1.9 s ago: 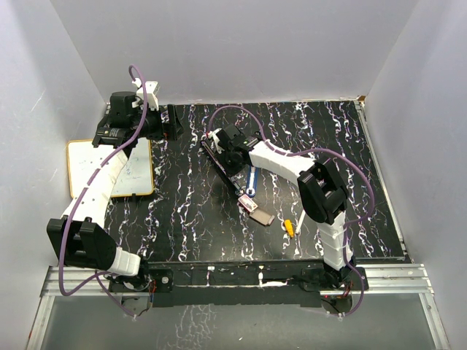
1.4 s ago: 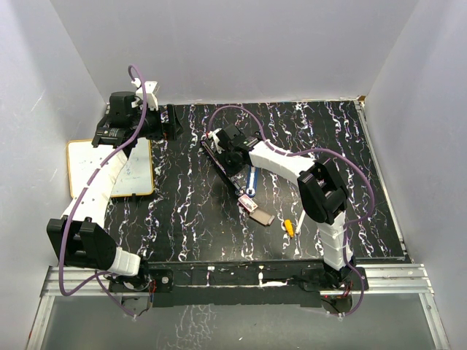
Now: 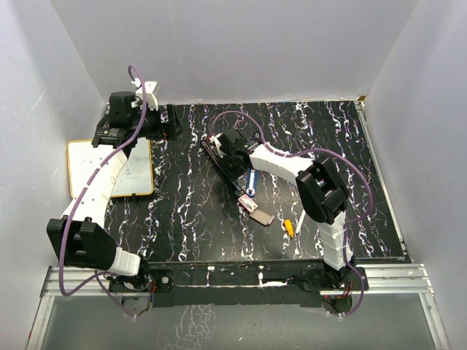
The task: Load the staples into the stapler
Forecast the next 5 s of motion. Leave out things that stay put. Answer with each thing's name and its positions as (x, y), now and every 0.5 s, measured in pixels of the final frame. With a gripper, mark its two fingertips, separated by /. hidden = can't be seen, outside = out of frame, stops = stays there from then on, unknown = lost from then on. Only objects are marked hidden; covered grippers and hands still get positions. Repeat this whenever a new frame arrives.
robot's left gripper: (161, 128)/(184, 129) (165, 129)/(186, 132) (178, 143)/(197, 146) (186, 154)/(203, 153) (189, 158)/(205, 156) (190, 158)/(206, 155) (192, 150)/(208, 147) (203, 143)/(214, 140) (207, 139)/(212, 137) (213, 138)/(216, 137) (217, 136)/(221, 137)
robot's right gripper: (229, 180)/(233, 177) (228, 182)/(234, 177) (237, 174)/(241, 171) (233, 179)/(237, 176) (231, 177)/(235, 175) (230, 175)/(233, 172) (230, 174)/(233, 173) (229, 174)/(231, 172) (229, 172)/(231, 171) stops

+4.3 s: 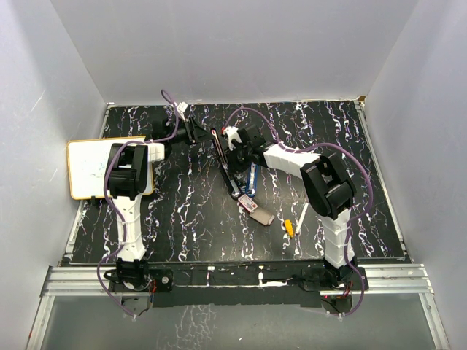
black stapler: (225, 166) (226, 165) (230, 165) (233, 167) (235, 168) (236, 169) (239, 175) (239, 176) (241, 177) stops
robot's left gripper: (211, 137)/(215, 136) (215, 136)/(218, 137) (222, 135)/(224, 139) (228, 142)/(229, 147) (225, 147)/(227, 155) (226, 151)/(228, 161) (225, 151)/(227, 162) (223, 153)/(225, 165) (223, 162)/(225, 175) (236, 152)/(236, 169) (240, 161)/(234, 178)
robot's right gripper: (230, 172)/(232, 171) (231, 171)/(232, 170) (233, 169)/(235, 168) (234, 168)/(235, 167) (237, 167)/(238, 166) (238, 168)/(239, 167) (239, 169)/(240, 169) (240, 170)/(242, 169) (245, 174)/(248, 172) stops

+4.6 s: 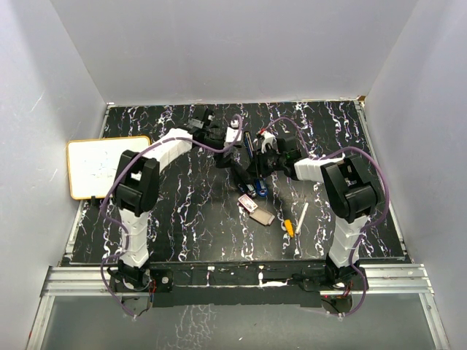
black stapler: (242, 178) (244, 177) (246, 176) (246, 175) (227, 177) (220, 178) stops
robot's left gripper: (241, 149)/(239, 167) (240, 161)/(234, 178) (243, 168)/(240, 176) (239, 174)/(237, 178) (212, 177)/(211, 181) (204, 165)/(205, 184) (198, 156)/(204, 174) (197, 151)/(205, 169) (194, 149)/(204, 167) (195, 137)/(209, 150) (208, 131)/(224, 137)
robot's right gripper: (244, 175)/(247, 173) (247, 173)/(250, 172) (249, 172)/(252, 171) (252, 167)/(256, 165) (251, 158)/(255, 156) (241, 157)/(248, 153) (227, 168)/(232, 165) (227, 167)/(230, 164) (234, 175)/(239, 171) (253, 160)/(264, 150) (264, 177)/(276, 167)

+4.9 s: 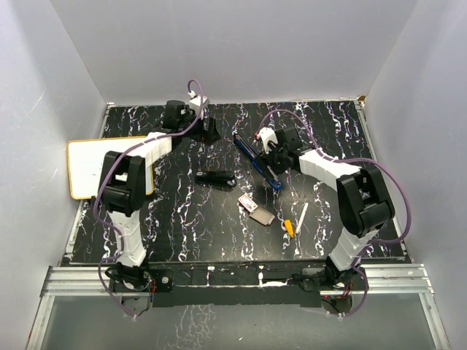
blue stapler: (258, 163) (254, 163) (250, 163) stops
robot's left gripper: (205, 130)/(221, 137) (218, 140)/(230, 146) (212, 138)/(216, 153) (219, 146)/(218, 159) (220, 153)/(219, 159) (218, 157)/(217, 162) (219, 157)/(217, 162) (219, 157)/(217, 162) (219, 157)/(217, 162) (219, 156)/(217, 162) (220, 152)/(219, 158)
robot's right gripper: (264, 175)/(277, 165) (268, 178)/(273, 173) (268, 175)/(270, 168) (267, 175)/(269, 168) (267, 174)/(268, 168) (262, 174)/(266, 164) (259, 168)/(266, 158) (259, 166)/(266, 158) stops

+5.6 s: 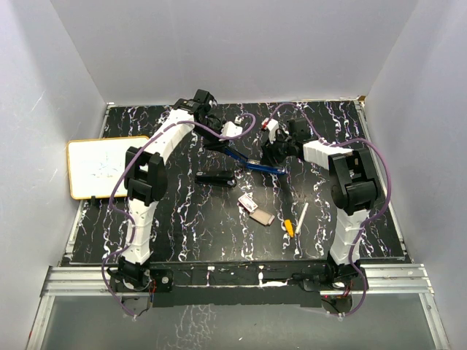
blue stapler: (252, 163) (259, 160) (263, 159) (265, 158) (266, 158) (267, 158) (267, 159) (268, 159) (268, 161) (265, 165) (261, 165)
robot's left gripper: (226, 146)/(225, 152) (240, 144)/(239, 150) (253, 145)/(252, 151) (259, 143)/(259, 150) (265, 142)/(264, 148) (267, 142)/(267, 148) (270, 144)/(270, 150) (272, 145)/(272, 151) (274, 145)/(273, 152) (279, 158)/(278, 164) (279, 156)/(278, 162)

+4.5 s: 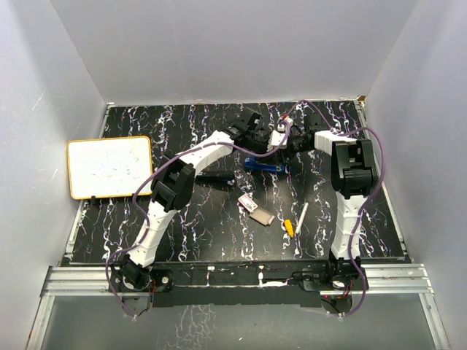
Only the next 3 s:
blue stapler: (265, 165) (261, 165) (257, 165) stops
robot's left gripper: (279, 158)/(278, 164) (278, 156)/(277, 162) (273, 159)/(272, 164) (272, 162)/(272, 170) (263, 151)/(265, 171) (173, 116)/(196, 129) (128, 115)/(159, 121)
robot's right gripper: (266, 162)/(270, 159) (267, 160)/(271, 158) (278, 154)/(281, 154) (289, 151)/(295, 151) (292, 154)/(299, 153) (308, 139)/(329, 135) (317, 132)/(344, 122)

